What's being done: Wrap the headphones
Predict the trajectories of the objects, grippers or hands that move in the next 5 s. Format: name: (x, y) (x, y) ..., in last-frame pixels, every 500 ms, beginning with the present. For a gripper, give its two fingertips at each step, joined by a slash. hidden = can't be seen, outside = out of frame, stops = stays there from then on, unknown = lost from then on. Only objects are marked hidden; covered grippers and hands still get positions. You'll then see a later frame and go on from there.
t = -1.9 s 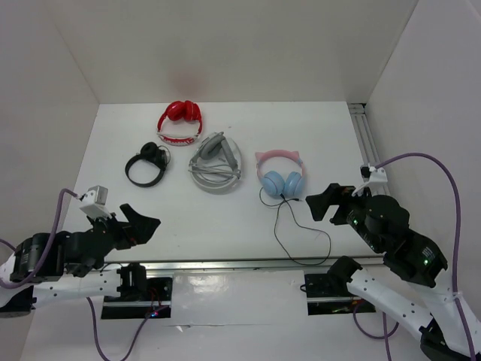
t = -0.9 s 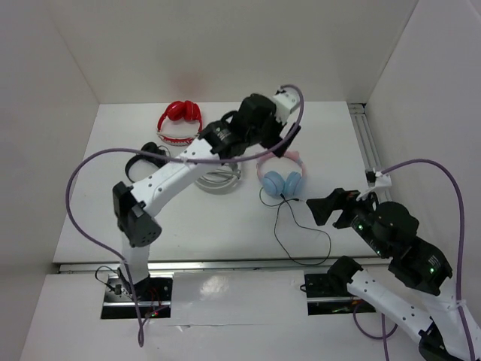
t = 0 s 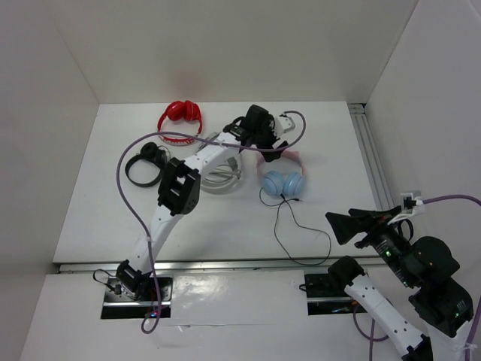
pink and blue cat-ear headphones: (281, 175) (281, 175) (282, 178) (285, 173) (275, 123) (187, 117) (169, 123) (170, 126) (160, 115) (150, 101) (192, 116)
robot's left gripper: (270, 140)/(279, 158) (273, 151)/(281, 166) (274, 155)/(278, 162) (276, 156)/(277, 157) (248, 90)/(250, 91) (133, 114)/(136, 114) (112, 119)/(115, 119) (117, 122)/(120, 121) (102, 113)/(104, 112) (86, 93)/(89, 92) (138, 117)/(140, 117)
robot's right gripper: (328, 211)/(349, 208) (332, 212)/(354, 209) (332, 212)/(354, 209) (332, 211)/(355, 208) (315, 189)/(338, 189) (254, 167)/(272, 150) (211, 198)/(220, 174) (211, 176)/(217, 166) (216, 173)/(217, 173) (231, 199)/(233, 196) (251, 179)/(251, 179)

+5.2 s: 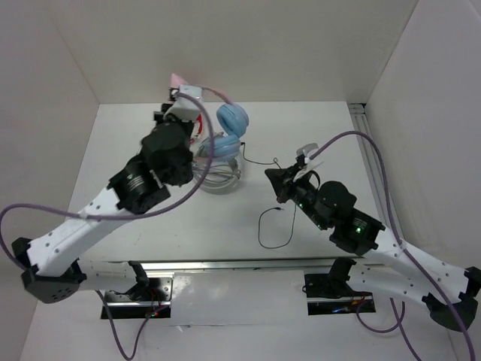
pink and blue cat-ear headphones: (211, 124) (224, 140) (235, 199) (240, 225) (232, 215) (233, 186) (242, 162) (242, 131) (237, 114) (228, 114) (220, 131)
robot's left gripper: (166, 113)/(168, 113) (187, 123)/(189, 123) (220, 169)/(221, 170) (230, 185)/(230, 186) (220, 176)/(221, 178) (201, 148)/(202, 150) (201, 140)/(203, 141) (196, 124)/(198, 123) (190, 113)/(192, 113) (184, 114)/(186, 114) (176, 135)/(178, 134)
robot's right gripper: (265, 171)/(265, 171) (262, 178)/(262, 178) (265, 173)/(265, 173) (285, 166)/(285, 166) (291, 158)/(291, 158) (278, 162)/(278, 162) (252, 180)/(252, 180) (238, 200)/(239, 199) (235, 214)/(236, 211) (225, 238)/(225, 238) (218, 230)/(218, 230)

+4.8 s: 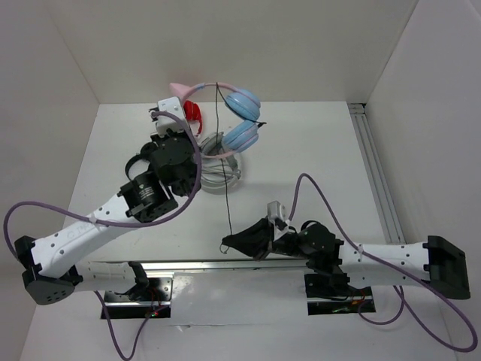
pink and blue cat-ear headphones: (219, 120) (222, 150) (226, 157) (222, 152) (223, 134) (225, 151) (230, 191) (231, 211) (230, 196) stops
robot's left gripper: (176, 123)/(178, 123) (180, 150)/(182, 150) (183, 155)/(185, 155) (189, 159)/(191, 159) (185, 140)/(186, 139) (186, 156)/(187, 155) (189, 167)/(191, 168) (204, 186)/(206, 187) (197, 171)/(198, 172) (198, 170)/(199, 172) (196, 167)/(197, 168)
robot's right gripper: (222, 240)/(222, 240) (214, 215)/(214, 215) (237, 201)/(237, 201) (243, 198)/(243, 198) (219, 225)/(219, 225) (222, 217)/(222, 217) (247, 185)/(247, 185) (261, 175)/(261, 175) (267, 157)/(267, 157) (257, 156)/(257, 156) (250, 155)/(251, 154)

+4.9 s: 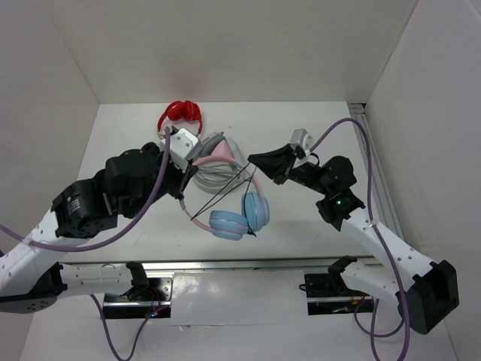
pink and blue cat-ear headphones: (226, 196) (231, 200) (230, 186) (231, 176) (232, 173) (232, 171) (231, 168) (229, 164) (222, 149) (215, 127) (219, 120)
robot's left gripper: (196, 167)/(197, 168) (204, 165)/(206, 166) (196, 149)/(197, 151) (195, 145)/(196, 146) (194, 144)/(196, 145) (193, 142)/(195, 143) (191, 140)/(193, 141) (190, 139)/(192, 140) (171, 131)/(173, 131) (159, 121)/(161, 121) (174, 114)/(176, 114)
robot's right gripper: (249, 157)/(249, 156) (245, 160)/(247, 157) (244, 171)/(246, 168) (242, 179)/(245, 175) (240, 182)/(244, 177) (240, 182)/(244, 178) (240, 184)/(242, 179) (242, 185)/(242, 185) (242, 195)/(242, 194) (231, 222)/(232, 221) (216, 234)/(218, 233)

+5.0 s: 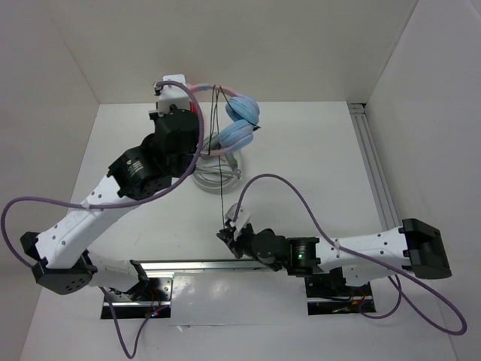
pink and blue cat-ear headphones: (219, 120) (217, 140) (222, 150) (238, 168) (237, 193) (238, 216) (239, 219) (240, 215) (240, 211) (239, 206) (240, 198)
robot's left gripper: (172, 114)/(174, 114) (171, 135)/(173, 135) (183, 145)/(185, 145) (201, 155)/(203, 155) (212, 168)/(213, 169) (216, 183)/(217, 184) (222, 188)/(223, 189) (221, 179)/(222, 180) (219, 175)/(220, 177) (217, 175)/(218, 176) (212, 163)/(214, 164)
robot's right gripper: (218, 234)/(219, 232) (202, 238)/(204, 236) (209, 218)/(211, 216) (219, 211)/(220, 209) (244, 199)/(245, 197) (259, 187)/(260, 185) (265, 185)/(267, 183) (271, 183)/(272, 181) (275, 181)/(281, 176) (280, 182)/(303, 168) (292, 177)/(325, 161)

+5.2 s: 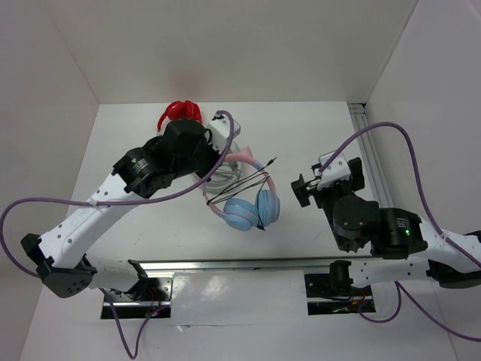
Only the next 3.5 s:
pink and blue cat-ear headphones: (243, 192) (277, 179) (274, 156) (279, 161) (281, 165) stops
robot's left gripper: (220, 161)/(221, 162) (265, 148)/(266, 149) (266, 132)/(267, 133) (274, 135)/(275, 136) (275, 141)/(277, 144) (270, 119)/(282, 135) (154, 106)/(186, 109) (149, 200)/(174, 203)
robot's right gripper: (302, 173)/(338, 159) (302, 169)/(337, 162) (281, 184)/(313, 174) (270, 199)/(299, 187) (264, 207)/(292, 193) (267, 207)/(294, 193) (283, 194)/(312, 185) (293, 193)/(321, 185)

